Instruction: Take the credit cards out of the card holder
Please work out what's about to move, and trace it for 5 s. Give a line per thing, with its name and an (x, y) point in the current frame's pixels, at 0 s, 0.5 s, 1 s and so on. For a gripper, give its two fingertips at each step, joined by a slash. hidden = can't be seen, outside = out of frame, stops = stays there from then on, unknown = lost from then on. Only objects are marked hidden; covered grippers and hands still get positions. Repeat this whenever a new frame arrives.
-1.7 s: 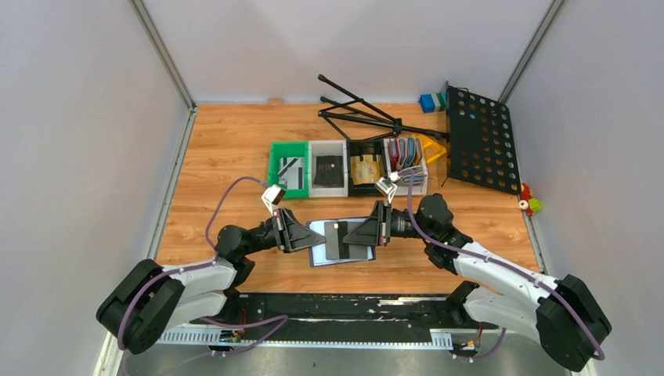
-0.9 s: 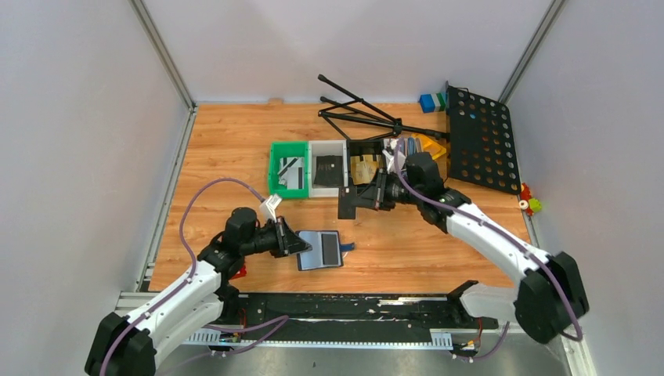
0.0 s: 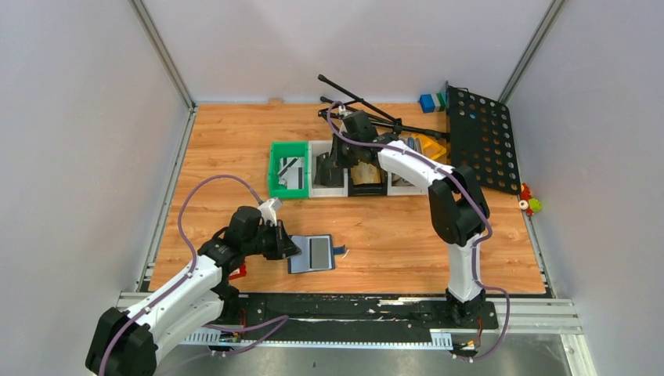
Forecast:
blue card holder: (310, 253) (314, 250) (319, 246) (327, 238) (332, 234) (333, 233) (336, 234) (337, 236) (337, 238) (337, 244) (336, 254)
black credit card: (321, 253) (324, 250) (330, 245) (340, 237) (347, 232) (347, 231) (350, 231) (351, 234) (349, 235) (348, 240) (347, 250)
robot's left gripper: (299, 251)/(300, 251) (300, 250)/(301, 250) (309, 243)/(310, 243) (318, 235)/(318, 235) (318, 231)/(318, 231) (318, 231)/(318, 230) (319, 230)/(318, 230) (309, 227)/(312, 226) (317, 241)/(319, 241) (321, 252)/(323, 251) (318, 259)/(319, 259)
robot's right gripper: (329, 164)/(329, 164) (331, 161)/(340, 160) (340, 198)/(361, 193) (352, 236)/(365, 232) (354, 235)/(367, 234) (354, 236)/(363, 237) (353, 231)/(354, 232) (355, 235)/(355, 235) (353, 235)/(353, 236) (353, 243)/(354, 243) (351, 250)/(354, 251)

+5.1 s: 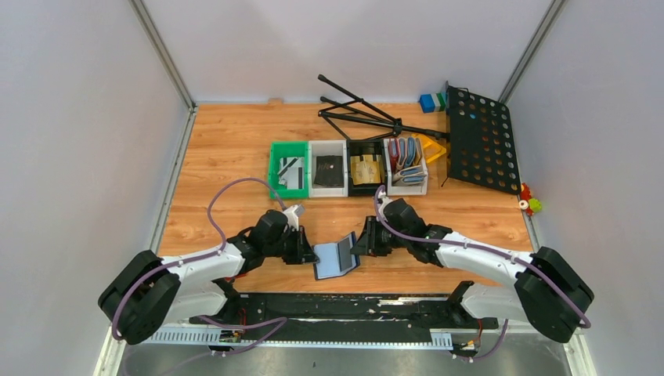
blue card holder: (336, 257) (335, 257) (335, 257) (335, 257) (331, 251) (329, 247) (329, 246) (328, 244) (327, 243) (331, 251) (334, 244)
black credit card: (347, 252) (346, 253) (345, 254) (344, 254) (340, 248) (338, 245) (337, 243) (338, 241) (338, 241) (340, 248) (343, 242)
robot's left gripper: (318, 260)/(319, 260) (320, 260)/(321, 260) (321, 260)/(321, 260) (320, 256)/(322, 256) (327, 250)/(330, 249) (329, 250)/(331, 249) (329, 247)/(330, 246) (329, 246)/(329, 245) (326, 243)/(326, 243) (329, 242)/(329, 242) (325, 246)/(326, 244)
robot's right gripper: (351, 252)/(354, 252) (349, 253)/(355, 253) (348, 256)/(351, 256) (348, 255)/(349, 255) (345, 248)/(346, 248) (344, 248)/(344, 249) (342, 246)/(343, 246) (342, 245)/(343, 245) (345, 243)/(346, 244) (346, 250)/(347, 250) (350, 245)/(350, 245)

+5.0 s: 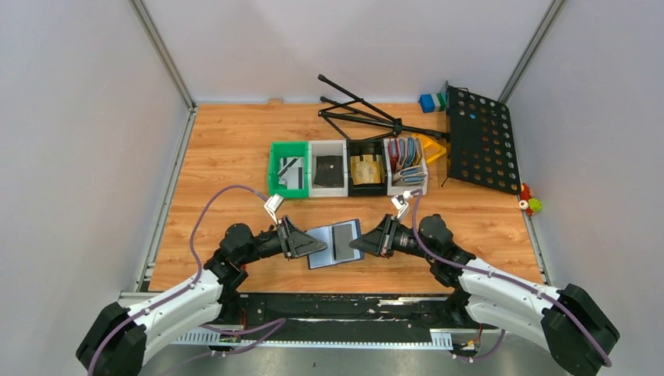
blue card holder: (334, 244) (332, 244) (332, 245) (332, 244) (333, 244) (332, 245) (331, 245) (337, 245) (354, 245) (358, 248) (358, 249)
black credit card: (343, 242) (341, 242) (341, 243) (342, 242) (342, 242) (340, 243) (339, 243) (336, 242) (325, 223) (321, 191) (328, 173)
robot's left gripper: (325, 246)/(326, 244) (327, 245)/(329, 243) (330, 242)/(331, 240) (329, 245)/(329, 244) (332, 243)/(332, 242) (332, 241)/(331, 240) (335, 245)/(335, 244) (332, 243)/(332, 243) (321, 223)/(321, 223) (320, 195)/(320, 195) (327, 172)/(327, 172)
robot's right gripper: (350, 245)/(350, 245) (348, 244)/(348, 244) (348, 245)/(348, 245) (348, 245)/(348, 245) (348, 244)/(349, 244) (348, 243)/(348, 244) (347, 244)/(347, 244) (355, 244)/(356, 244) (369, 248)/(369, 249) stops

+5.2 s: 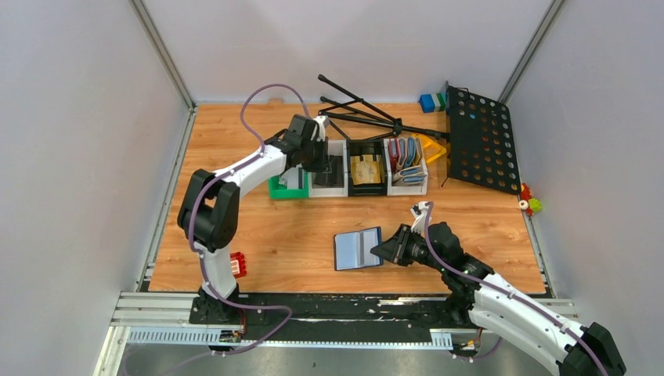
blue card holder: (358, 249) (354, 246) (349, 242) (345, 238) (344, 232) (345, 226) (345, 223) (342, 222) (337, 225) (331, 229) (330, 230)
robot's left gripper: (331, 170)/(331, 170) (322, 170)/(333, 170) (303, 178)/(320, 180) (300, 227)/(319, 228) (307, 235)/(321, 235) (312, 233)/(320, 233) (316, 232)/(321, 231) stops
robot's right gripper: (372, 251)/(372, 251) (373, 252)/(373, 252) (370, 249)/(370, 250) (360, 240)/(360, 240) (360, 234)/(360, 235) (362, 230)/(362, 230) (360, 228)/(360, 228) (361, 224)/(361, 224) (355, 228)/(355, 228) stops

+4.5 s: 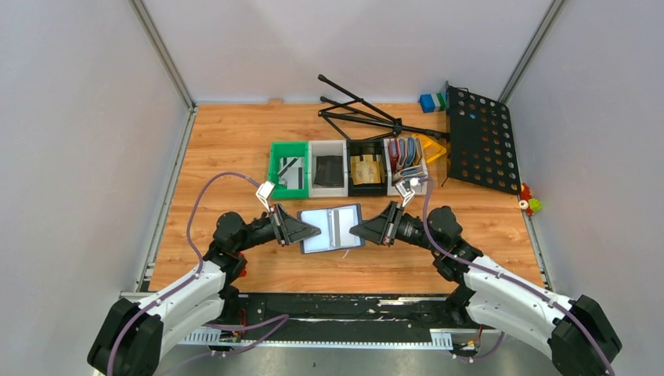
robot's right gripper: (350, 230)/(350, 230) (352, 233)/(353, 233) (351, 235)/(354, 236) (349, 238)/(349, 238) (333, 239)/(333, 239) (335, 245)/(341, 244) (333, 241)/(343, 240) (344, 243)/(345, 243) (340, 244)/(341, 244) (338, 244)/(338, 244) (353, 237)/(362, 236)

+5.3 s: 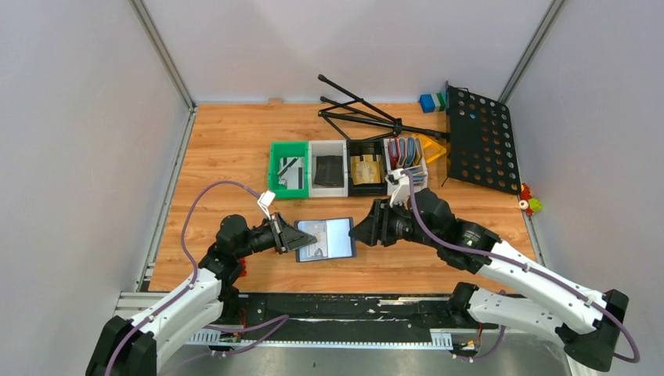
blue card holder: (325, 239) (325, 237) (326, 234) (327, 231) (328, 231) (317, 243) (305, 256) (302, 257) (310, 251) (318, 243) (325, 237)
silver credit card: (316, 240) (317, 238) (319, 234) (322, 230) (327, 230) (318, 209) (307, 186) (289, 171) stops
robot's left gripper: (315, 238)/(315, 238) (315, 236)/(315, 236) (316, 232)/(316, 232) (316, 229)/(316, 229) (316, 230)/(316, 230) (311, 241)/(312, 241) (296, 255)/(296, 255) (293, 257)/(293, 257) (292, 254)/(293, 254) (306, 243)/(306, 243) (315, 233)/(316, 233)
robot's right gripper: (350, 233)/(358, 231) (320, 244)/(327, 243) (328, 239)/(332, 239) (324, 233)/(325, 233) (329, 232)/(329, 232) (345, 224)/(345, 224) (311, 187)/(311, 187) (290, 169)/(290, 169) (291, 170)/(303, 169) (325, 203)/(348, 197) (351, 242)/(369, 235)

